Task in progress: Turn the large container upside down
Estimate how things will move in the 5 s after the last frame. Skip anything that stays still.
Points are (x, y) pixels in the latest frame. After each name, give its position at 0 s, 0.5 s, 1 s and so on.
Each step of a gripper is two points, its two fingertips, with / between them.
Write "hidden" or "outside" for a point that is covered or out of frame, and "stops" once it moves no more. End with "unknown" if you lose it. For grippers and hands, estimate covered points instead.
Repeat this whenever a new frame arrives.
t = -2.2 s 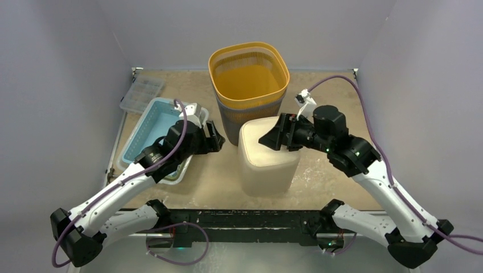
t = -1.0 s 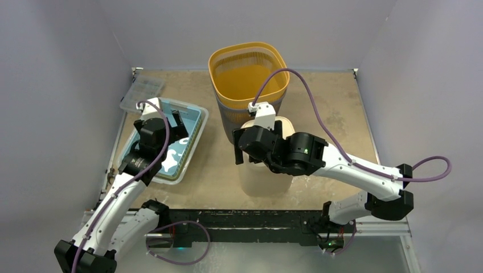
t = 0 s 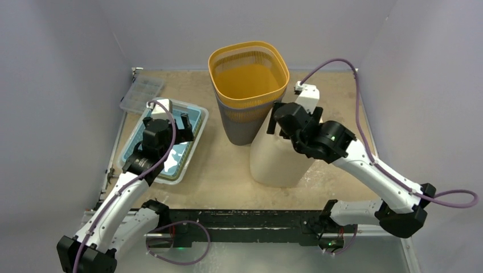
beige plastic bin: (285, 147) (280, 151) (276, 155) (292, 151) (297, 149) (302, 145) (310, 136) (320, 128) (326, 122) (326, 121) (328, 108)
robot's right gripper: (274, 121)/(301, 124) (270, 131)/(295, 130) (245, 146)/(271, 138) (266, 135)/(293, 131) (269, 132)/(296, 130) (252, 166)/(274, 160) (279, 150)/(305, 153) (307, 132)/(332, 141) (316, 122)/(340, 136) (315, 112)/(336, 128) (340, 97)/(355, 109)

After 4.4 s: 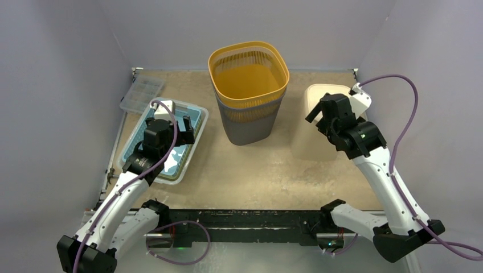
beige plastic bin: (326, 122) (328, 110) (328, 105) (329, 104) (330, 98) (335, 87) (341, 79) (344, 72) stops
robot's right gripper: (314, 115)/(336, 130) (337, 99)/(352, 111) (333, 90)/(355, 101) (312, 100)/(336, 105) (318, 95)/(340, 104) (328, 80)/(345, 92) (329, 80)/(343, 92) (325, 77)/(339, 89) (330, 71)/(343, 83) (323, 71)/(338, 84) (303, 66)/(320, 78)

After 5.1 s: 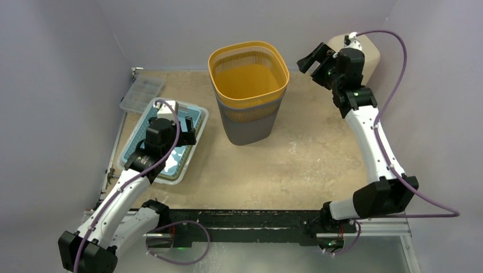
yellow slotted basket: (248, 89) (248, 89) (248, 89) (249, 93) (255, 106) (257, 124) (255, 126) (255, 127) (255, 126) (254, 124) (260, 124)
gray slotted basket: (248, 99) (248, 99) (248, 99) (250, 103) (256, 116) (255, 133) (254, 135) (255, 136) (255, 135) (254, 134) (259, 135)
robot's left gripper: (171, 130)/(194, 130) (171, 130)/(194, 130) (171, 130)/(194, 130) (171, 130)/(194, 130) (171, 130)/(194, 129) (182, 122)/(201, 118) (201, 129)/(214, 125) (207, 128)/(217, 125) stops
robot's right gripper: (299, 62)/(317, 73) (271, 70)/(286, 74) (275, 72)/(286, 73) (280, 76)/(282, 77) (296, 95)/(298, 96) (294, 114)/(295, 115) (291, 116)/(292, 116) (290, 116)/(292, 117) (286, 110)/(294, 112) (291, 107)/(292, 107) (297, 112)/(299, 112)

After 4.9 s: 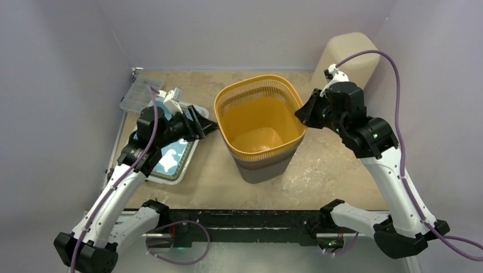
yellow slotted basket: (260, 124) (260, 124) (260, 123) (262, 119) (276, 112) (284, 159) (282, 192) (277, 216) (269, 212) (264, 195) (261, 186)
gray slotted basket: (259, 135) (259, 136) (258, 135) (258, 135) (257, 135) hidden (253, 136) (245, 137) (239, 134) (242, 128) (244, 121)
robot's left gripper: (209, 126)/(219, 125) (209, 127)/(219, 125) (208, 128)/(220, 126) (206, 128)/(219, 125) (205, 127)/(218, 125) (204, 122)/(218, 118) (209, 111)/(220, 109) (212, 105)/(217, 104) (211, 103)/(212, 103) (210, 106)/(213, 106) (214, 106)/(215, 106)
robot's right gripper: (297, 112)/(298, 112) (297, 113)/(299, 113) (299, 111)/(301, 112) (302, 107)/(304, 108) (321, 105)/(323, 106) (355, 123)/(356, 122) (341, 137)/(342, 135) (328, 169)/(328, 166) (293, 165)/(293, 163) (285, 154)/(286, 152) (286, 150)/(287, 149)

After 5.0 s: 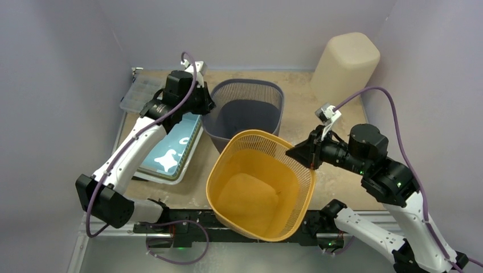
yellow slotted basket: (261, 186) (264, 166) (271, 147) (269, 145) (267, 145) (264, 145) (261, 146) (258, 147) (256, 150) (262, 145) (272, 145)
gray slotted basket: (244, 121) (241, 97) (232, 90) stops
robot's left gripper: (213, 104)/(215, 105) (208, 83)/(209, 83) (197, 77)/(200, 76) (186, 78)/(208, 74) (178, 75)/(203, 72) (192, 127)/(210, 122) (202, 138)/(220, 134) (207, 142)/(221, 138) (219, 149)/(227, 148) (225, 143)/(229, 143) (237, 150)/(238, 150)
robot's right gripper: (286, 149)/(287, 148) (298, 141)/(300, 140) (310, 134)/(312, 135) (307, 136)/(309, 137) (304, 135)/(306, 136) (298, 132)/(301, 133) (292, 126)/(300, 130) (292, 126)/(304, 131) (286, 133)/(292, 134) (291, 129)/(293, 129) (284, 117)/(293, 118)

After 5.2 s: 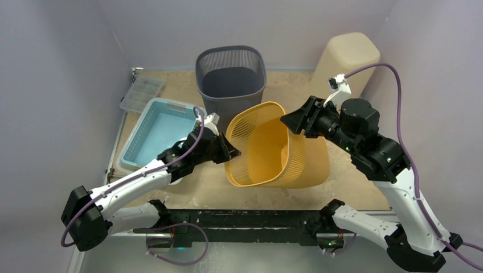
yellow slotted basket: (276, 146) (280, 146) (279, 147) (271, 152) (263, 158) stops
robot's left gripper: (239, 153)/(240, 152) (242, 156)/(243, 156) (241, 159)/(244, 158) (229, 167)/(237, 164) (216, 173)/(229, 171) (206, 170)/(223, 165) (194, 156)/(214, 149) (179, 143)/(202, 134) (189, 140)/(212, 135) (198, 143)/(220, 140) (211, 146)/(230, 145)
robot's right gripper: (281, 117)/(292, 118) (280, 122)/(292, 123) (275, 132)/(286, 133) (269, 135)/(280, 137) (268, 139)/(278, 140) (266, 138)/(280, 140) (270, 130)/(291, 136) (287, 119)/(306, 126) (284, 120)/(306, 128) (300, 115)/(320, 123) (299, 123)/(317, 131)

